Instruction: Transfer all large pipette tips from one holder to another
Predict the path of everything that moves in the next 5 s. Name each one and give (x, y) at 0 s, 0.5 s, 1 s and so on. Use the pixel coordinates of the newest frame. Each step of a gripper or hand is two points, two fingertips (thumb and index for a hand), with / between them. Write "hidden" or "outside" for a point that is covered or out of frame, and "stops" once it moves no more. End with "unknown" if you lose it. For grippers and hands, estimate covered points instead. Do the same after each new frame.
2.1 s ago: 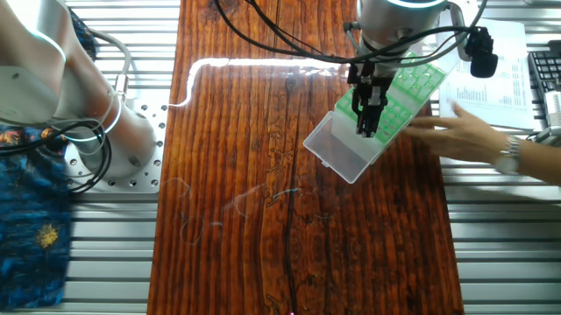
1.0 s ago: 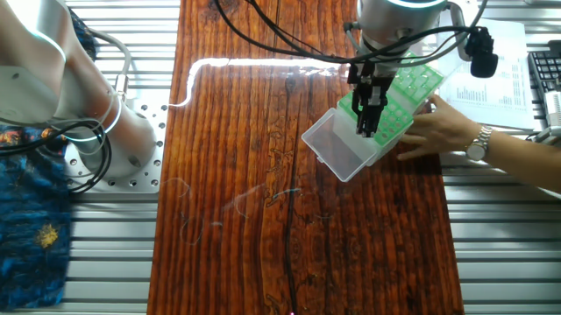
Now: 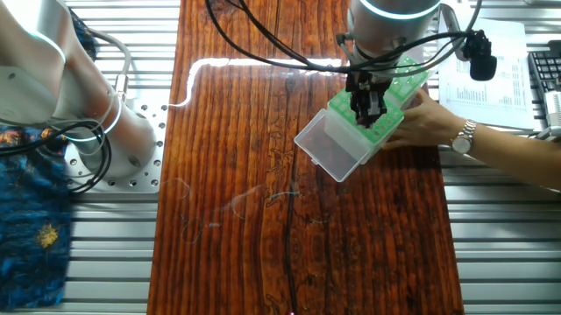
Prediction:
human hand with wristwatch: (419, 88)/(399, 115) (415, 88)/(395, 113) (413, 86)/(394, 112) (415, 94)/(393, 118) (412, 113)/(385, 132) (400, 126)/(375, 142) (401, 127)/(376, 146) (401, 128)/(375, 150) (401, 127)/(371, 149) (420, 133)/(390, 154) (472, 160)/(445, 177)
gripper: (355, 100)/(360, 121) (358, 110)/(358, 112) stops

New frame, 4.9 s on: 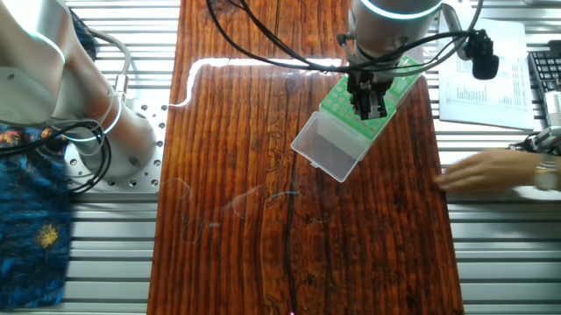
human hand with wristwatch: (465, 160)/(437, 177) (503, 161)/(479, 178) outside outside outside outside outside outside outside outside outside
gripper: (358, 111)/(358, 111) (358, 111)/(358, 111) (360, 111)/(360, 111) (359, 111)/(359, 111) (358, 106)/(358, 106) (370, 99)/(370, 99) (390, 93)/(390, 93) stops

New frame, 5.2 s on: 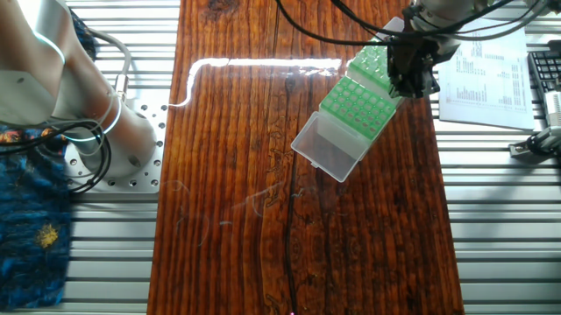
gripper: (393, 94)/(393, 94) (393, 94)/(393, 94) (397, 80)/(397, 80) (411, 81)/(411, 81) (417, 85)/(418, 87) (405, 81)/(411, 89) stops

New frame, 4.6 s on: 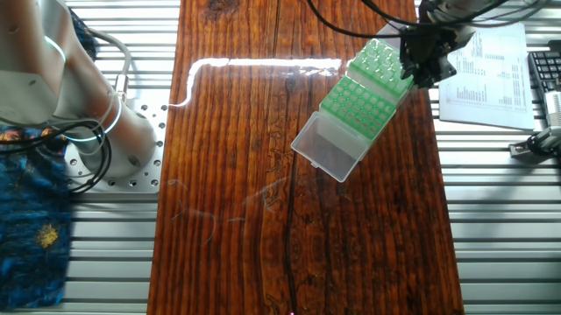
gripper: (404, 80)/(410, 87) (403, 79)/(408, 87) (401, 80)/(406, 88) (398, 81)/(403, 89) (398, 81)/(403, 89) (399, 83)/(403, 88) (400, 84)/(402, 87) (400, 81)/(402, 84) (400, 76)/(402, 79) stops

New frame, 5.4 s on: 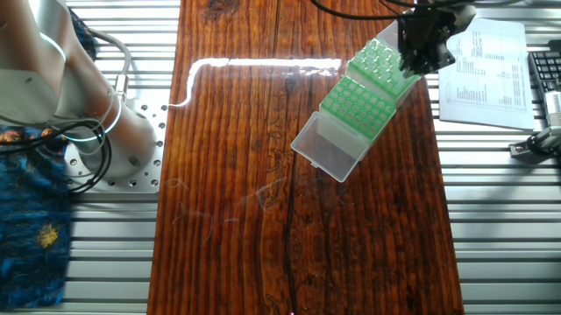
large clear pipette tip: (405, 76) (406, 76) (407, 75) (408, 74) (412, 71) (415, 67) (419, 63) (421, 59) (419, 61) (410, 73) (402, 90)
gripper: (404, 70)/(406, 74) (406, 69)/(408, 72) (408, 66)/(410, 70) (411, 63)/(414, 66) (416, 58)/(418, 61) (418, 52)/(420, 55) (423, 48)/(425, 52) (429, 41)/(432, 44) (422, 46)/(425, 50) (409, 57)/(412, 61) (408, 76)/(412, 79)

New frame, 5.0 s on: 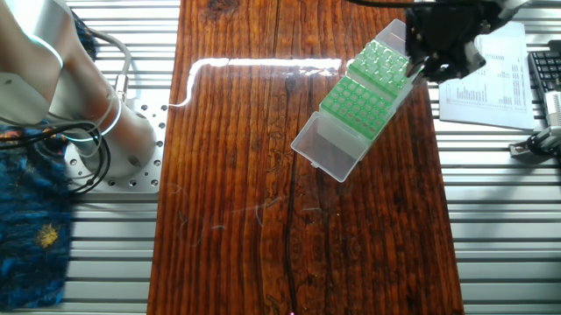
large clear pipette tip: (402, 90) (394, 98) (393, 102) (387, 107) (386, 108) (385, 108) (384, 108) (376, 123) (371, 134) stops
gripper: (408, 76)/(411, 80) (401, 83)/(404, 87) (400, 86)/(403, 90) (393, 88)/(396, 92) stops

